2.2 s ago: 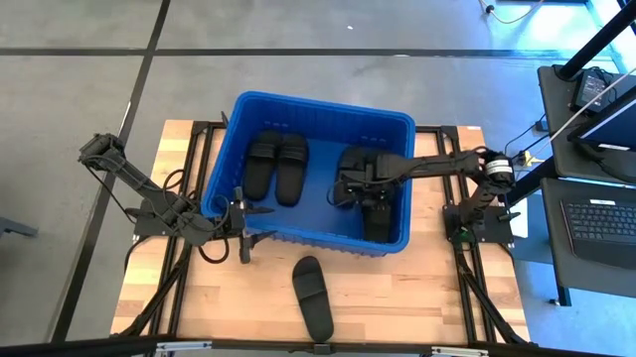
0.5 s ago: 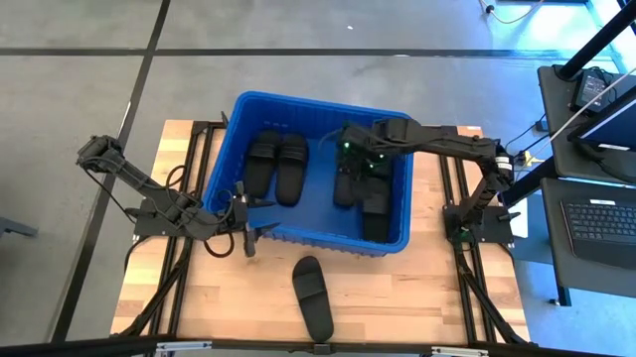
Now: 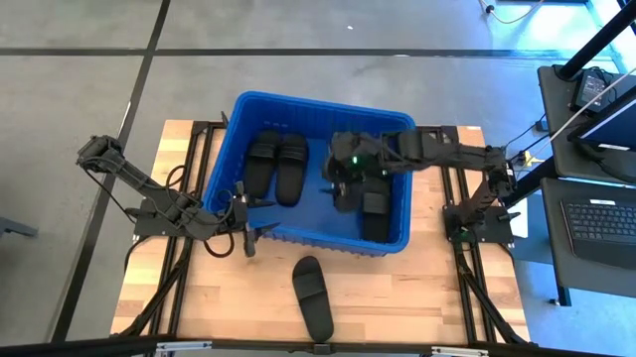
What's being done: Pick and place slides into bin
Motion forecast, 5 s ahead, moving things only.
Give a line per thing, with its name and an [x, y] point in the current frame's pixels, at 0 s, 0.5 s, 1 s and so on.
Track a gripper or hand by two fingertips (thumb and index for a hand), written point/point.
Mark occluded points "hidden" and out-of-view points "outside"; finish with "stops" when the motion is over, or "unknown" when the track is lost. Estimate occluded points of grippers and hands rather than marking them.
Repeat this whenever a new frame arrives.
black slide sandal: [313, 298] [313, 298] [313, 298] [313, 298] [313, 298] [314, 297] [315, 295] [315, 290] [313, 280] [316, 250] [335, 193]
right gripper: [319, 190]/[331, 177] [313, 221]/[327, 201] [311, 244]/[324, 229] [308, 268]/[322, 256] [307, 284]/[320, 275] [307, 286]/[318, 280] [308, 286]/[316, 282] [308, 281]/[314, 278] [306, 270]/[312, 267] [309, 239]/[315, 236] [333, 181]/[338, 180]
hand on the left: outside outside outside outside [80, 226]/[77, 240] [75, 169]/[74, 182] outside outside outside [28, 153]/[35, 161] [29, 112]/[37, 120]

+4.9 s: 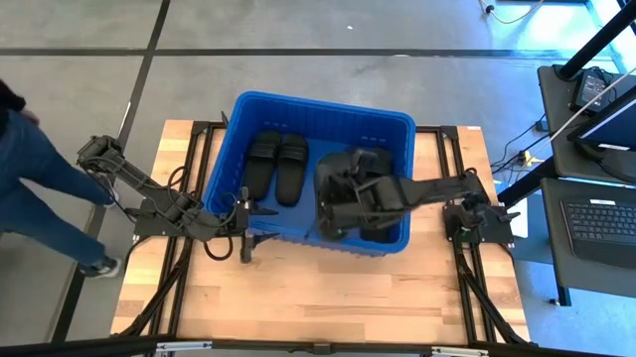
black slide sandal: [333, 196] [344, 179] [348, 187] [348, 200] [347, 202] [346, 204] [345, 205] [345, 208] [344, 212] stops
left gripper: [279, 213]/[280, 234] [279, 212]/[280, 233] [278, 209]/[279, 230] [278, 196]/[284, 216] stops
right gripper: [330, 184]/[336, 182] [343, 169]/[349, 169] [346, 177]/[352, 177] [346, 189]/[352, 189] [345, 192]/[351, 192] [344, 194]/[349, 194] [343, 195]/[349, 195] [343, 198]/[349, 198] [342, 202]/[348, 202] stops
hand on the left: [32, 117]/[39, 125] [19, 93]/[31, 99] outside outside outside outside outside outside outside outside outside

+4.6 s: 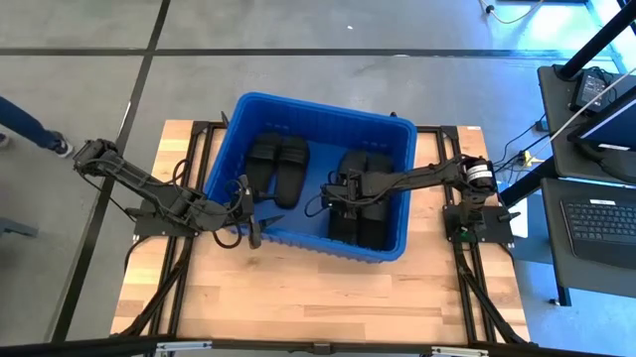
right gripper: [341, 203]/[349, 203] [338, 204]/[351, 205] [337, 205]/[352, 206] [336, 205]/[352, 206] [336, 204]/[352, 205] [336, 204]/[351, 205] [336, 205]/[351, 206] [335, 207]/[350, 208] [336, 208]/[351, 209] [334, 211]/[349, 212] [332, 214]/[346, 215]

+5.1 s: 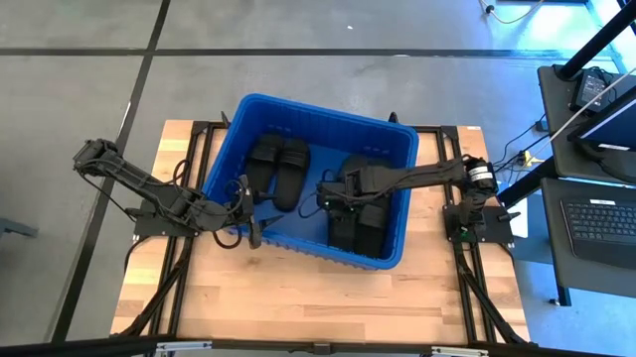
left gripper: [278, 196]/[285, 215] [278, 196]/[285, 215] [278, 197]/[285, 216] [278, 198]/[284, 217] [278, 198]/[284, 217] [278, 200]/[284, 220] [275, 208]/[278, 228] [267, 218]/[267, 239] [259, 229]/[255, 250] stops
right gripper: [331, 214]/[346, 215] [322, 214]/[334, 216] [323, 215]/[335, 217] [325, 215]/[335, 218] [325, 215]/[335, 218] [320, 205]/[332, 209] [328, 208]/[340, 209] [351, 252]/[359, 242] [374, 296]/[379, 275] [394, 309]/[399, 283] [404, 264]/[414, 240]

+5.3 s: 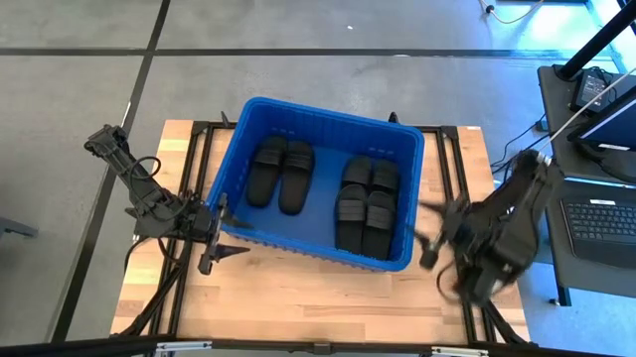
left gripper: [255, 227]/[251, 249] [255, 207]/[251, 231] [255, 178]/[263, 196] [255, 165]/[265, 181] [255, 163]/[266, 178] [255, 163]/[266, 178] [238, 154]/[248, 170] [223, 148]/[231, 165] [213, 141]/[220, 158] [203, 125]/[216, 138] [205, 127]/[216, 139]
right gripper: [405, 226]/[417, 202] [424, 143]/[444, 133] [448, 132]/[470, 127] [445, 132]/[466, 127] [420, 147]/[432, 130] [399, 147]/[400, 120] [415, 138]/[424, 121] [428, 132]/[444, 122] stops

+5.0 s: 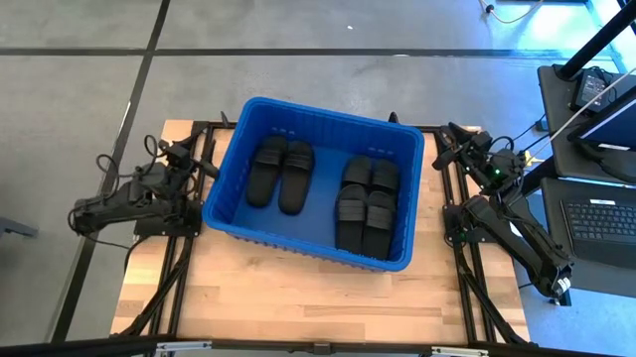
left gripper: [205, 127]/[216, 139] [194, 129]/[209, 136] [184, 130]/[203, 134] [176, 131]/[198, 132] stops

